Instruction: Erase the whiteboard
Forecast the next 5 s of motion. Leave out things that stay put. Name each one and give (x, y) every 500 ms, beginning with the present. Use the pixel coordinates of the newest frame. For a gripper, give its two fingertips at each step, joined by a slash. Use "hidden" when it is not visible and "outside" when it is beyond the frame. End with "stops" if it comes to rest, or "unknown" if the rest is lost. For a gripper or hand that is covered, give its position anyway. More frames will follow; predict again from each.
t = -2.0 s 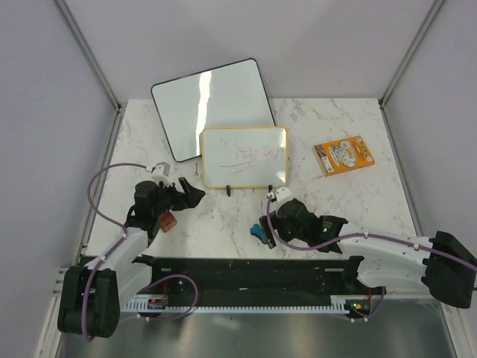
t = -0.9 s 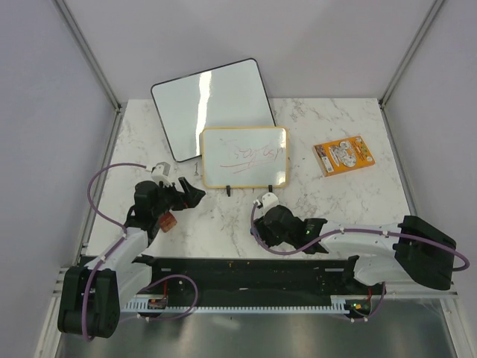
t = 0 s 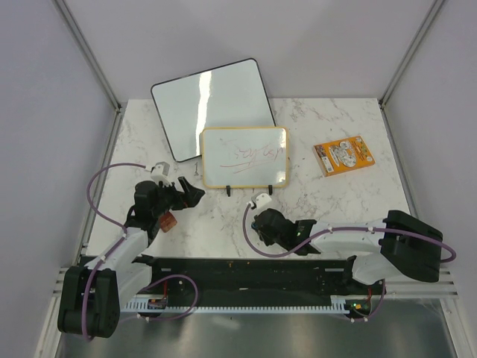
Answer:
blue bone-shaped eraser: (259, 231) (258, 214) (259, 184) (253, 169) (259, 154) hidden hidden (258, 160) (237, 167) hidden hidden
robot's left gripper: (185, 193)/(203, 191) (186, 172)/(204, 169) (197, 161)/(212, 161) (205, 159)/(216, 159) (209, 158)/(214, 158) stops
robot's right gripper: (262, 230)/(262, 230) (258, 218)/(258, 218) (260, 184)/(260, 184) (254, 170)/(254, 170) (267, 151)/(267, 151) (281, 153)/(281, 153) (283, 154)/(283, 154) (272, 157)/(272, 157) (231, 169)/(231, 169) (232, 166)/(232, 166) (270, 152)/(270, 152)

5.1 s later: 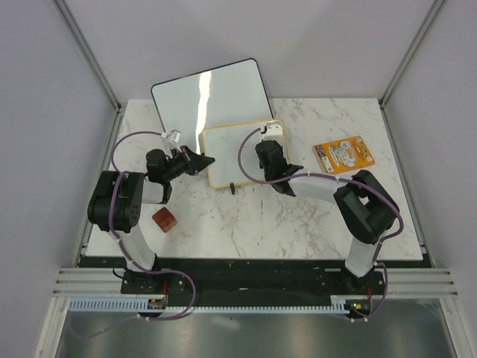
robot's right gripper: (269, 152)/(269, 152) (232, 163)/(232, 163) (230, 154)/(230, 154) (262, 138)/(262, 138) (244, 155)/(244, 155) (222, 143)/(222, 143) (231, 144)/(231, 144) (243, 144)/(243, 144) (215, 154)/(215, 154) (226, 141)/(226, 141) (239, 138)/(239, 138)

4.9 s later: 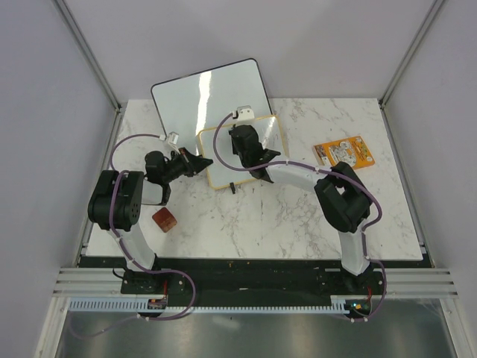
robot's right gripper: (240, 137)/(240, 137) (220, 148)/(220, 148) (229, 145)/(229, 145) (237, 143)/(237, 143) (228, 151)/(228, 151) (266, 140)/(266, 140) (284, 142)/(284, 142) (278, 150)/(278, 150) (258, 146)/(258, 146) (274, 138)/(274, 138) (267, 142)/(267, 142)

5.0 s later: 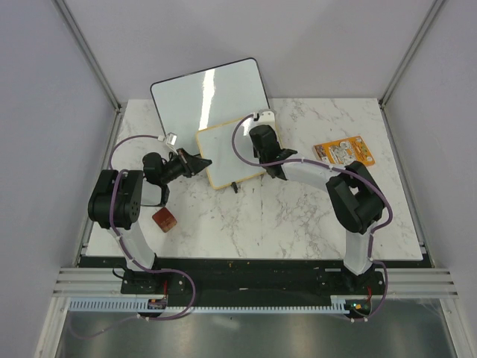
blue bone-shaped eraser: hidden hidden hidden (276, 143) (276, 141) (272, 128) (274, 138) (277, 146) (273, 129) (275, 135) (279, 151)
robot's right gripper: (261, 143)/(261, 143) (243, 141)/(243, 141) (274, 134)/(274, 134) (277, 147)/(277, 147) (276, 146)/(276, 146) (275, 131)/(275, 131) (281, 143)/(281, 143) (278, 150)/(278, 150) (274, 131)/(274, 131) (278, 139)/(278, 139) (280, 154)/(280, 154)

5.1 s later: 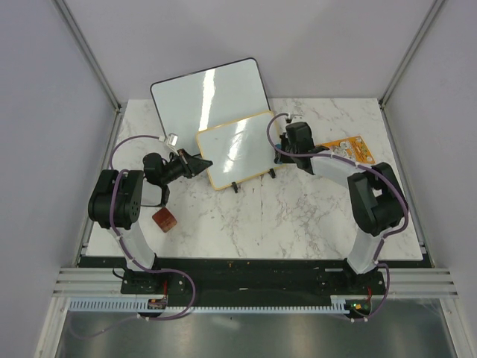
blue bone-shaped eraser: (279, 153) (292, 161) (294, 189) (294, 198) stops
robot's left gripper: (211, 162)/(211, 162) (211, 163)/(211, 163) (210, 165)/(210, 165) (209, 166)/(210, 166) (204, 173)/(211, 172) (198, 176)/(202, 176) (217, 202)/(217, 202) (228, 205)/(228, 205) (234, 194)/(234, 194) (231, 193)/(231, 193) (235, 196)/(251, 202)
robot's right gripper: (281, 156)/(281, 156) (294, 163)/(294, 163) (298, 195)/(298, 195) (293, 197)/(298, 197) (292, 198)/(300, 198) (292, 193)/(300, 193) (287, 184)/(287, 184) (282, 174)/(282, 174) (273, 176)/(273, 176) (270, 183)/(270, 183) (281, 176)/(292, 177)

